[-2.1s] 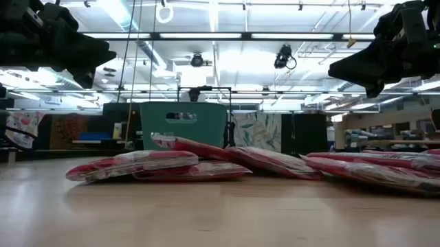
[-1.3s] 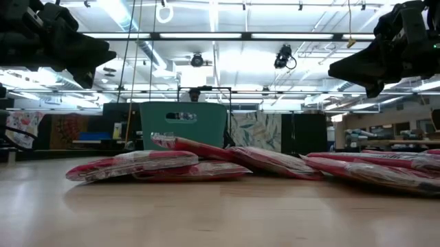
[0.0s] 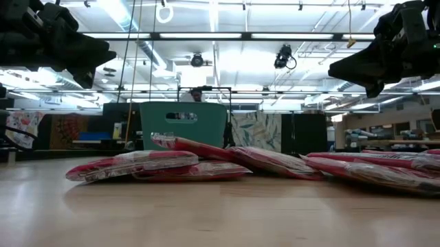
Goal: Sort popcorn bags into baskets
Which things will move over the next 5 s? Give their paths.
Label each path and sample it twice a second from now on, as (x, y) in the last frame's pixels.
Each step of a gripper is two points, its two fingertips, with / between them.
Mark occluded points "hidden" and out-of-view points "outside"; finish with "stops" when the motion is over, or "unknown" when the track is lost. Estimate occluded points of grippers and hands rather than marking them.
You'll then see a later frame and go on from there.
red popcorn bag: (202, 150) (202, 150) (202, 150) (202, 150) (202, 150) (204, 151) (206, 152) (207, 146) (204, 111) (199, 51) (190, 43)
red popcorn bag: (131, 165) (131, 165) (131, 165) (131, 165) (131, 165) (129, 163) (126, 162) (123, 162) (121, 165) stops
robot's left gripper: (115, 58)/(110, 51) (115, 41)/(110, 32) (108, 48)/(100, 35) (112, 70)/(101, 60) (148, 105)/(135, 105) (170, 134)/(154, 152) (172, 152)/(161, 165) (167, 149)/(166, 149) (182, 74)/(182, 74) (189, 19)/(189, 19) (176, 27)/(176, 27)

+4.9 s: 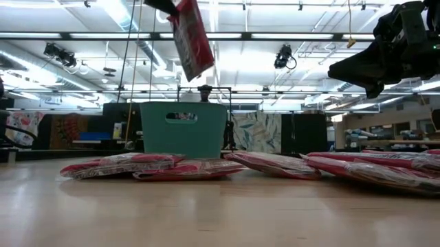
red popcorn bag: (192, 38) (182, 65) (182, 110) (177, 128) hidden hidden hidden hidden hidden hidden hidden
red popcorn bag: (121, 165) (121, 165) (121, 165) (121, 165) (121, 165) (121, 165) (121, 165) (121, 165) (124, 164) (134, 149) (149, 95)
robot's left gripper: (178, 20)/(178, 20) (172, 50)/(172, 50) (171, 90)/(172, 90) (165, 99)/(168, 99) (177, 85)/(174, 84) (162, 81)/(146, 79) (112, 139)/(86, 145) (110, 155)/(84, 163) (121, 170)/(101, 181) (109, 171)/(108, 171) (153, 55)/(153, 55)

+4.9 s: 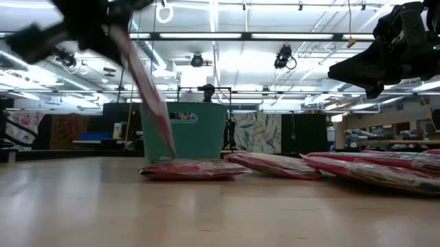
red popcorn bag: (145, 95) (164, 97) (183, 99) (201, 102) hidden hidden hidden hidden hidden hidden hidden
robot's left gripper: (146, 75)/(145, 75) (178, 23)/(178, 23) (189, 55)/(189, 55) (195, 89)/(195, 89) (178, 115)/(175, 118) (189, 88)/(186, 94) (193, 82)/(189, 88) (176, 104)/(166, 109) (202, 138)/(192, 146) (231, 129)/(221, 139) (250, 158)/(240, 168)

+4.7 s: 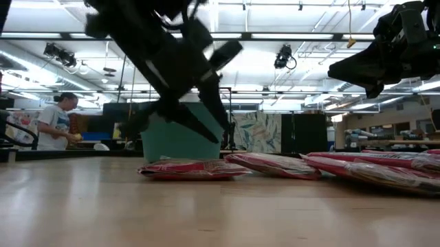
red popcorn bag: (274, 165) (274, 154) (275, 143) (268, 121) (233, 55) (207, 35) (196, 79) (186, 97) hidden hidden hidden
robot's left gripper: (234, 140)/(223, 150) (254, 159)/(244, 168) (250, 169)/(249, 170) (245, 96)/(244, 96) (213, 14)/(213, 14) (184, 33)/(184, 34) (180, 78)/(180, 78) (170, 92)/(167, 95) (175, 84)/(170, 89) (178, 90)/(171, 96) (175, 136)/(158, 148)

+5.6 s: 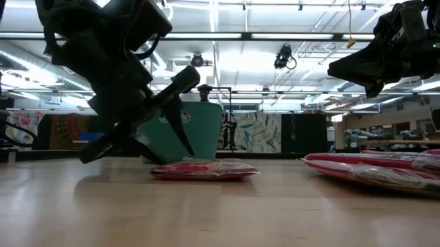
red popcorn bag: (204, 169) (207, 166) (202, 149) (196, 129) (190, 109) hidden hidden hidden hidden hidden hidden
robot's left gripper: (193, 164)/(172, 180) (174, 188)/(172, 189) (195, 83)/(195, 83) (195, 52)/(195, 52) (181, 93)/(181, 93) (181, 93)/(176, 101) (204, 77)/(199, 83) (228, 98)/(220, 108) (288, 132)/(278, 146) (317, 146)/(305, 162) (330, 165)/(317, 182)

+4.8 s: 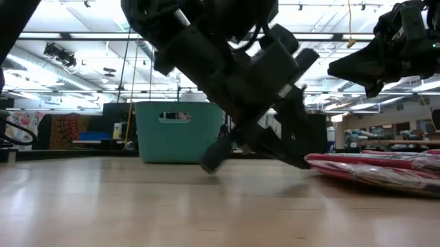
robot's left gripper: (324, 158)/(312, 175) (325, 173)/(313, 188) (309, 189)/(309, 189) (296, 167)/(287, 175) (193, 101)/(191, 102) (162, 68)/(161, 68) (133, 51)/(131, 51) (140, 39)/(139, 38) (137, 48)/(136, 47) stops
robot's right gripper: (328, 67)/(327, 72) (328, 68)/(327, 72) (328, 68)/(327, 72) (328, 67)/(327, 72) (328, 67)/(327, 72) (327, 59)/(326, 66) (324, 44)/(323, 52) (296, 45)/(298, 52) (300, 62)/(304, 66) (383, 112)/(386, 109) (395, 144)/(401, 141)

